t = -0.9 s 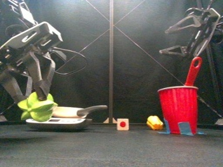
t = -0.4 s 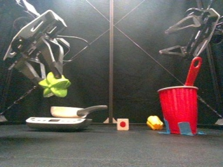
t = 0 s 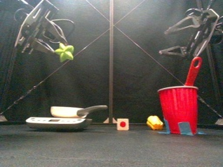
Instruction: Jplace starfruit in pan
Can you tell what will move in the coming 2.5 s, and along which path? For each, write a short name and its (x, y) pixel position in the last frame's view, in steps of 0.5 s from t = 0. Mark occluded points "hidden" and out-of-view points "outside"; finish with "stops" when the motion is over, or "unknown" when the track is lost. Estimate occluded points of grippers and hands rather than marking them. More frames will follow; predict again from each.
green starfruit: (65, 52) (55, 63) (65, 77) (70, 92) (71, 98) (71, 107)
robot's left gripper: (57, 48) (49, 56) (59, 69) (63, 84) (63, 90) (63, 91)
robot's right gripper: (173, 39) (172, 43) (171, 46) stops

